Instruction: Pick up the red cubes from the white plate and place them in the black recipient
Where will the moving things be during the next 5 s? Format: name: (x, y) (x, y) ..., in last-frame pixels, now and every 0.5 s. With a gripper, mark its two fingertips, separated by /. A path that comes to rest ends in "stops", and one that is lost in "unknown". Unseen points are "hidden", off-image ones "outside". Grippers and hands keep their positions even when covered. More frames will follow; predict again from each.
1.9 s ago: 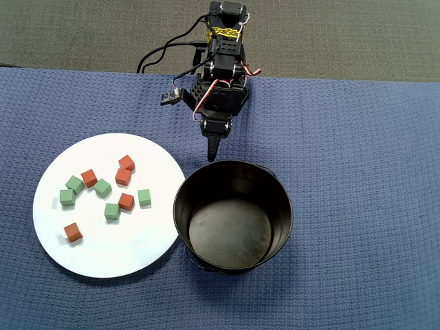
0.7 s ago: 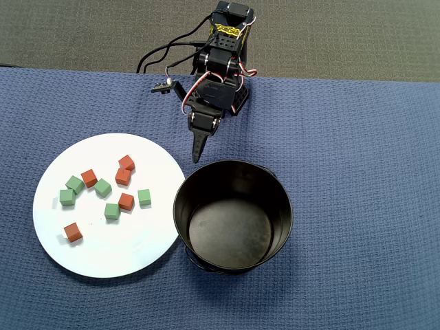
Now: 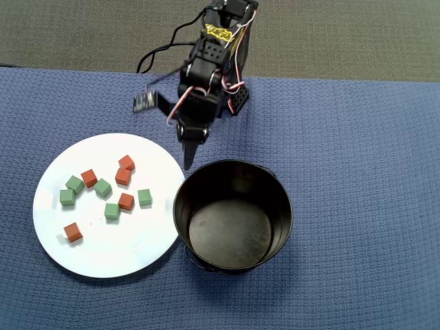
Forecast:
gripper: (185, 157)/(186, 165) (165, 170)/(168, 183) (144, 182)/(147, 194) (141, 187)/(143, 198) (135, 174)/(135, 186) (115, 153)/(114, 164) (120, 142)/(110, 153) (119, 149)/(105, 158) (133, 152)/(121, 162) (135, 155)/(125, 163) (134, 157)/(130, 161)

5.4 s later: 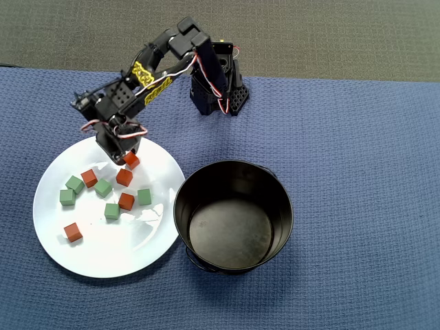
red cube: (131, 160) (136, 152) (210, 192) (265, 241) stops
gripper: (134, 156)/(132, 158) (139, 148)/(138, 149) (208, 191)/(208, 193) (158, 175)/(150, 188) (126, 166)/(119, 182) (127, 160)/(122, 176) (127, 165)/(122, 178) (122, 169)/(120, 175) (122, 169)/(122, 169) (127, 168)/(121, 183) (136, 170)/(131, 182)

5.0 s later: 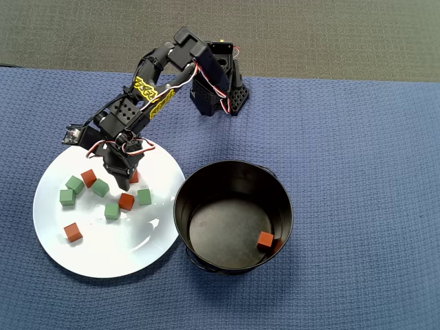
red cube: (131, 176) (133, 177) (133, 177) (137, 173) (165, 179) (224, 204) (246, 225) (252, 230) stops
gripper: (136, 169)/(131, 182) (136, 173)/(133, 183) (136, 174)/(135, 176) (124, 157)/(123, 159) (170, 176)/(170, 178) (215, 193)/(217, 210) (125, 181)/(119, 199) (123, 188)/(118, 206) (124, 194)/(121, 211) (124, 196)/(121, 208) (129, 194)/(126, 205)

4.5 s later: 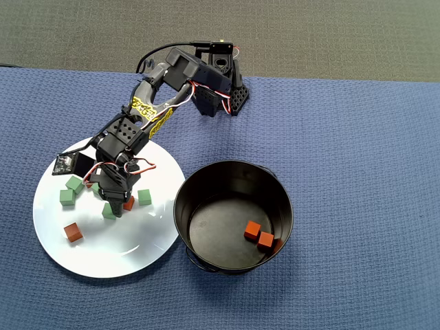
red cube: (126, 202) (126, 203) (123, 202) (123, 187) (193, 189) (232, 222) (237, 230) stops
gripper: (124, 196)/(121, 208) (129, 194)/(126, 205) (127, 197)/(126, 199) (123, 186)/(122, 188) (197, 185)/(197, 187) (196, 186)/(198, 204) (113, 166)/(112, 184) (95, 188)/(93, 204) (80, 206)/(84, 222) (72, 221)/(80, 235) (70, 228)/(75, 239)

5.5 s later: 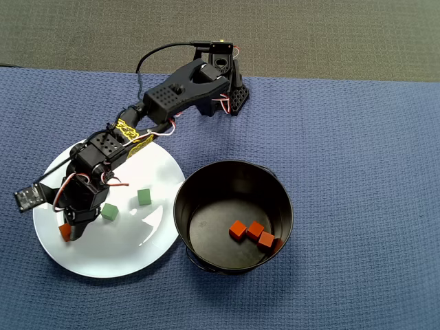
red cube: (255, 231) (255, 231) (255, 231) (258, 217) (259, 214) stops
red cube: (237, 230) (237, 230) (237, 230) (230, 241) (227, 245) stops
red cube: (67, 232) (136, 214) (205, 197) (231, 219) (234, 225) stops
gripper: (65, 230)/(66, 232) (88, 193)/(87, 194) (201, 192)/(201, 194) (234, 193)/(241, 210) (128, 168)/(132, 185) (68, 155)/(74, 174) (56, 164)/(63, 181) (62, 170)/(69, 185) (75, 178)/(81, 193) (84, 178)/(90, 193) (87, 179)/(89, 183)

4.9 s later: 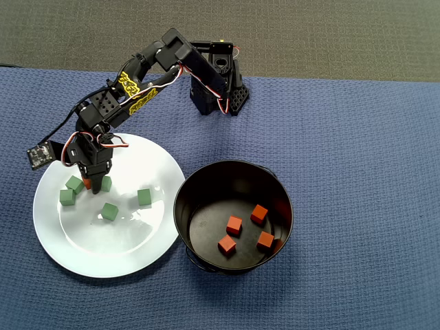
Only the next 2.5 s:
red cube: (89, 180) (91, 181) (123, 181) (218, 197) (236, 211) (254, 225)
gripper: (87, 179)/(90, 187) (86, 180)/(86, 182) (112, 179)/(112, 181) (229, 198)/(232, 209) (168, 172)/(168, 173) (192, 156)/(192, 156)

